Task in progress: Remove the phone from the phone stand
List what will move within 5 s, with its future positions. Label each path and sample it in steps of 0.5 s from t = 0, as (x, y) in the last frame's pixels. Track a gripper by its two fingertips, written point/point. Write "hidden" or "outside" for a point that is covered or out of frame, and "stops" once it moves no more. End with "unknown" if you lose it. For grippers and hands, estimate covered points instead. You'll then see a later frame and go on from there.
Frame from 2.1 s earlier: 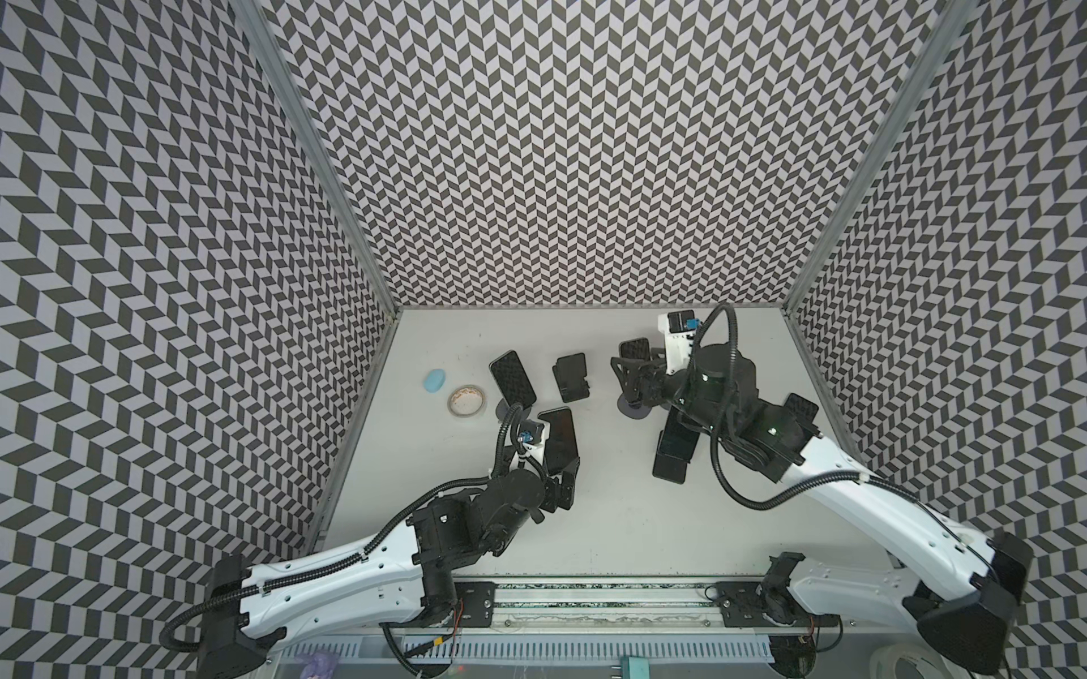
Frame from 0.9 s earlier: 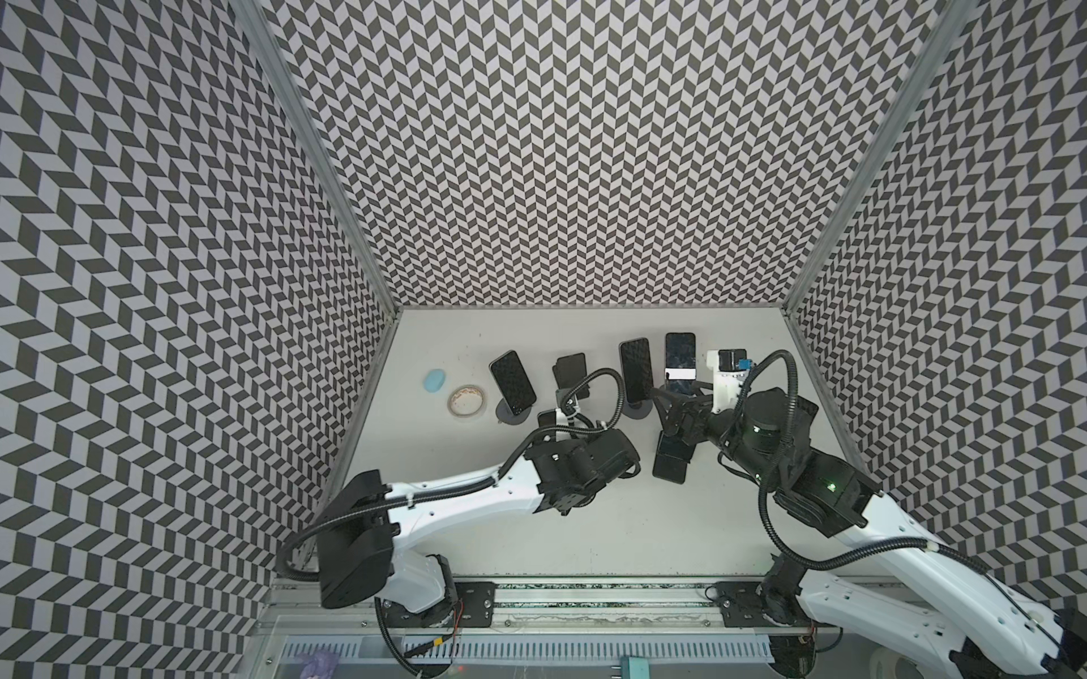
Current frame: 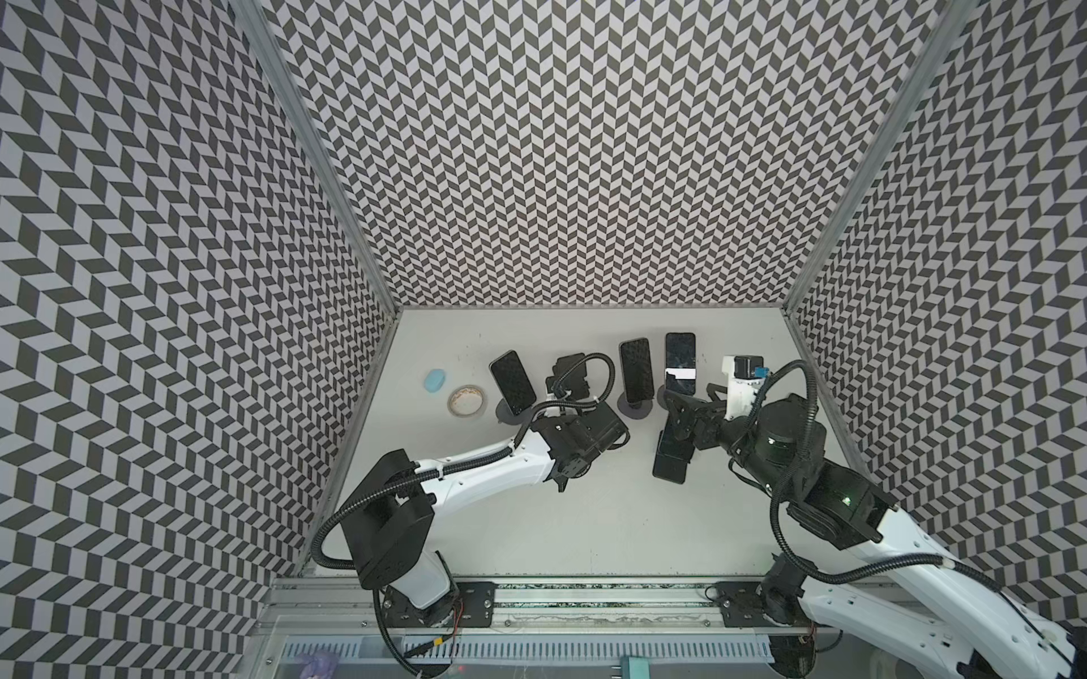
robot's right gripper: (666, 393)/(706, 387) (669, 392)/(710, 387) (668, 392)/(709, 387) (668, 393)/(708, 388) (668, 393)/(708, 388) (669, 393)/(710, 387) (661, 399)/(698, 392) (658, 399)/(693, 392) (653, 399)/(687, 391) (647, 403)/(680, 394) (637, 411)/(667, 400)

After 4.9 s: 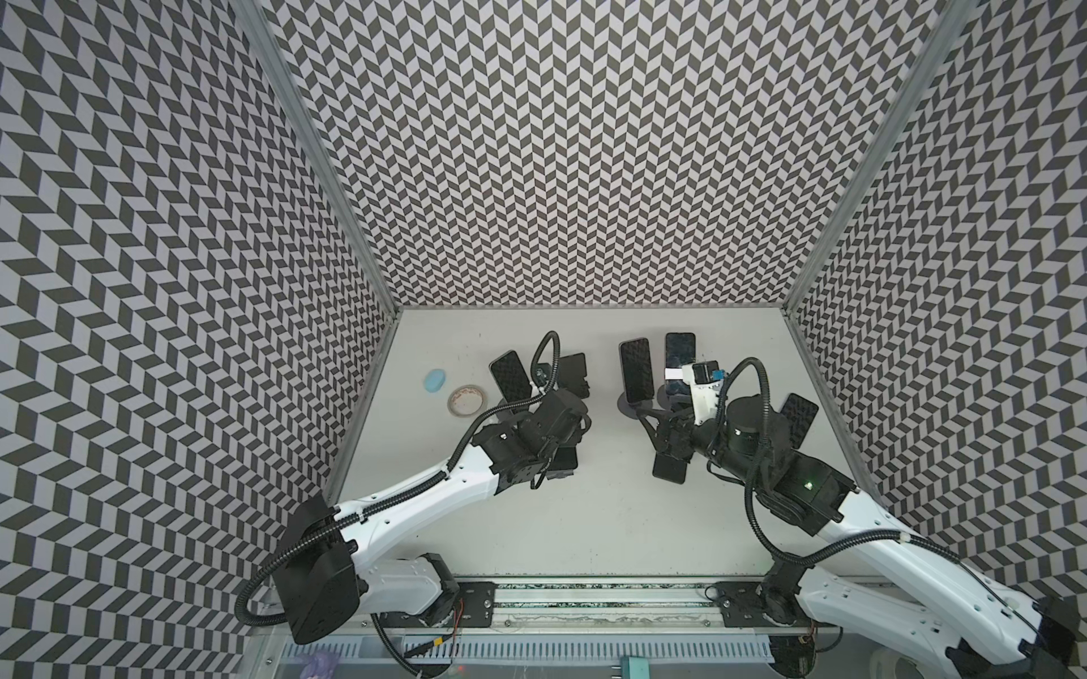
black phone: (559, 441) (548, 447) (537, 445) (529, 451) (521, 452) (510, 453) (504, 454) (500, 456) (488, 459) (473, 459) (463, 461)
robot's left gripper: (538, 410)/(571, 409) (527, 417)/(561, 416) (516, 416)/(549, 414) (505, 423)/(538, 421) (499, 423)/(532, 421) (491, 423)/(523, 422) (486, 425)/(518, 424) (487, 425)/(519, 426) (473, 429)/(504, 429) (453, 434)/(483, 428) (445, 436)/(475, 429)
robot's right gripper: (638, 410)/(669, 400) (630, 416)/(658, 404) (628, 418)/(655, 406) (622, 424)/(648, 411) (626, 423)/(652, 409) (622, 426)/(646, 411) (599, 445)/(622, 426) (592, 449)/(615, 427) (588, 454)/(609, 431) (570, 465)/(591, 441) (533, 491)/(552, 463)

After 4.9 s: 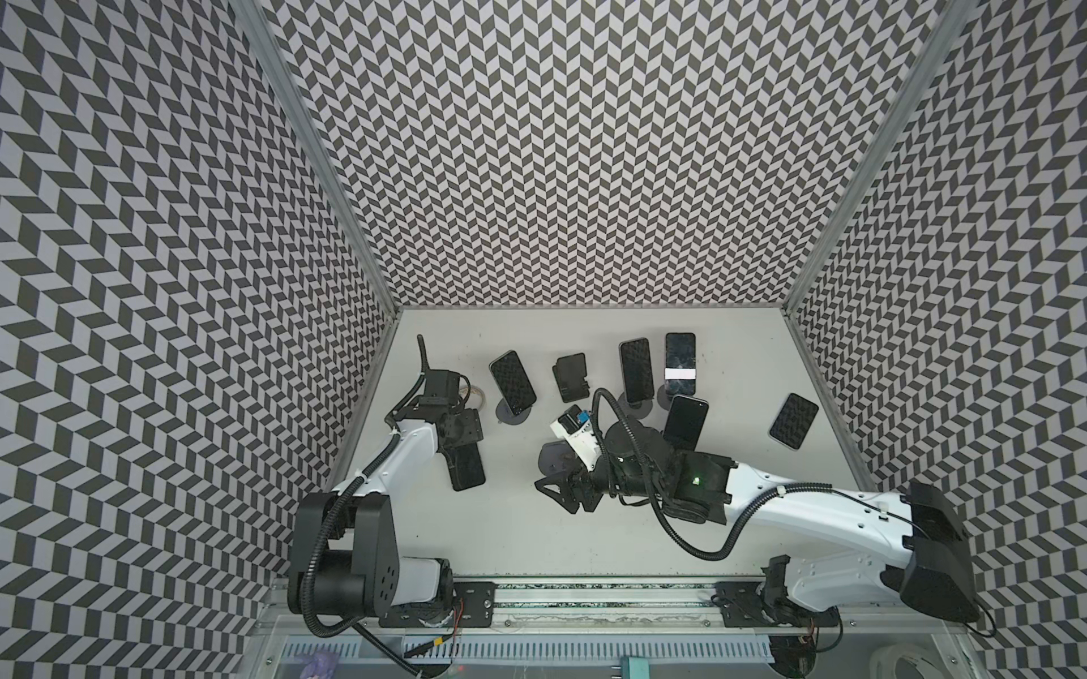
robot's right gripper: (536, 487)/(555, 461) (530, 498)/(549, 469) (529, 502)/(548, 473) (514, 496)/(534, 465) (501, 502)/(523, 470) (498, 502)/(521, 469) (507, 502)/(530, 468) (509, 501)/(533, 468) (510, 501)/(534, 467) (516, 501)/(541, 466) (543, 485)/(569, 451)

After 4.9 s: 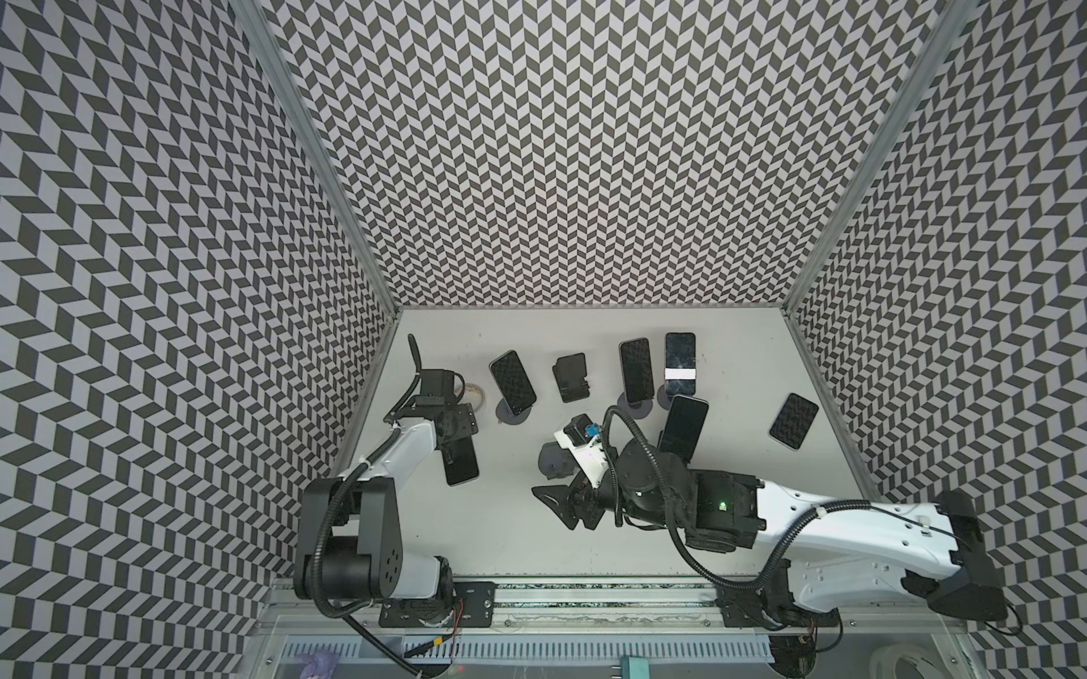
robot's left gripper: (434, 432)/(468, 422) (452, 411)/(488, 405) (515, 429)/(552, 431) (537, 451)/(576, 456) (534, 447)/(580, 449) (534, 444)/(577, 441) (537, 450)/(573, 449) (540, 452)/(570, 451) (542, 451)/(570, 450) (545, 447)/(572, 446) (540, 437)/(566, 435)
robot's right gripper: (533, 492)/(559, 457) (567, 469)/(597, 437) (594, 451)/(629, 424) (620, 429)/(662, 413) (609, 436)/(650, 418) (611, 438)/(651, 420) (613, 442)/(652, 423) (621, 438)/(659, 420) stops

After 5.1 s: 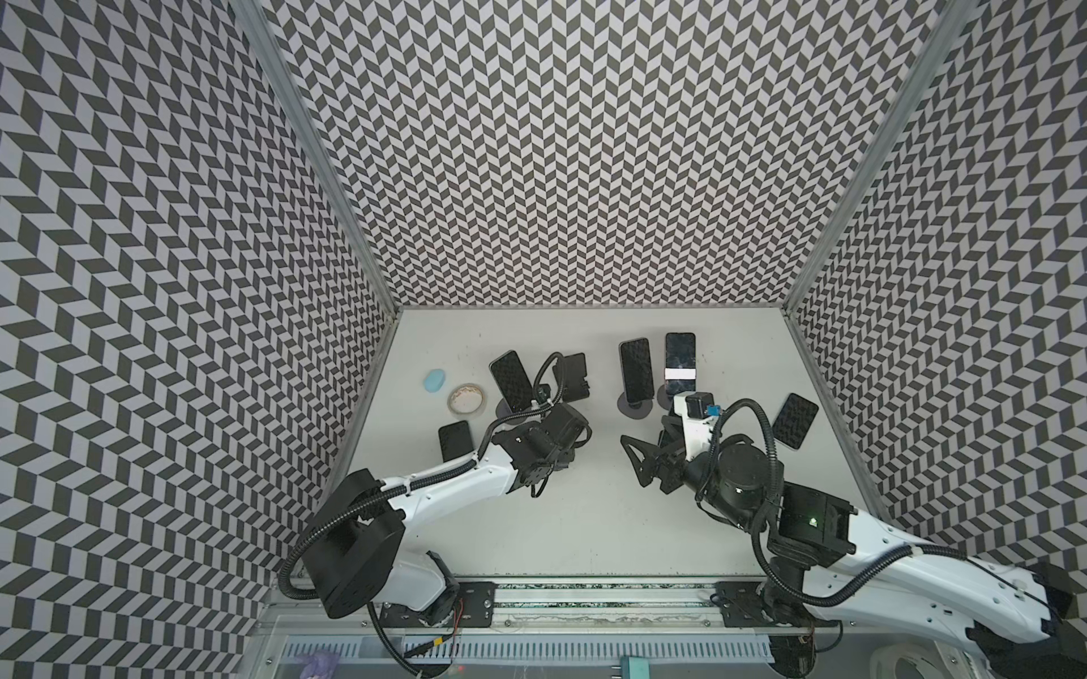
grey phone stand: hidden (528, 435) (489, 422) (441, 413) (426, 405) stops
robot's left gripper: (539, 435)/(565, 434) (525, 426)/(550, 424) (468, 408)/(493, 400) (411, 405)/(433, 392) (404, 397)/(425, 385) (406, 396)/(427, 385) (399, 401)/(431, 384) (386, 385)/(424, 364) (429, 359)/(473, 348) (558, 381)/(594, 409) (593, 400)/(621, 440)
robot's right gripper: (623, 438)/(661, 420) (619, 438)/(657, 421) (613, 440)/(651, 422) (596, 449)/(633, 429) (581, 458)/(614, 436) (581, 458)/(614, 436) (579, 461)/(612, 438) (584, 457)/(617, 435) (597, 453)/(632, 432) (641, 452)/(681, 436) (696, 446)/(736, 446)

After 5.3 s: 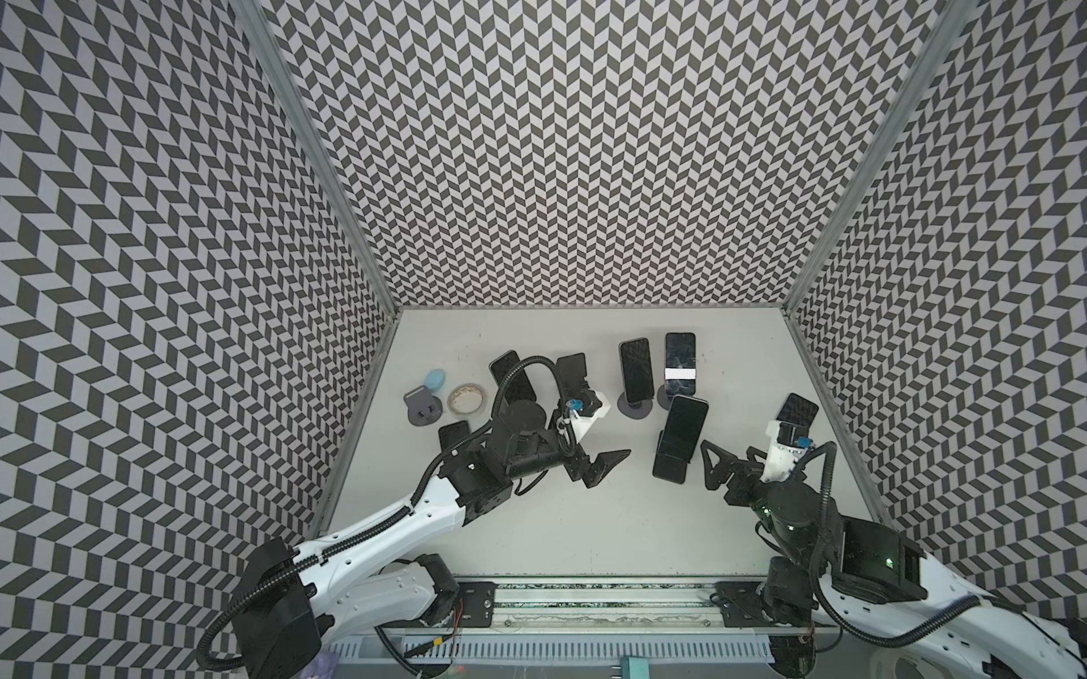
robot's left gripper: (603, 410)/(629, 452) (611, 408)/(636, 457) (582, 390)/(614, 434) (588, 398)/(617, 442) stops
robot's right gripper: (702, 444)/(745, 450) (671, 435)/(719, 442) (676, 417)/(721, 430) (665, 410)/(711, 427) (667, 408)/(713, 424) (663, 407)/(704, 419) stops

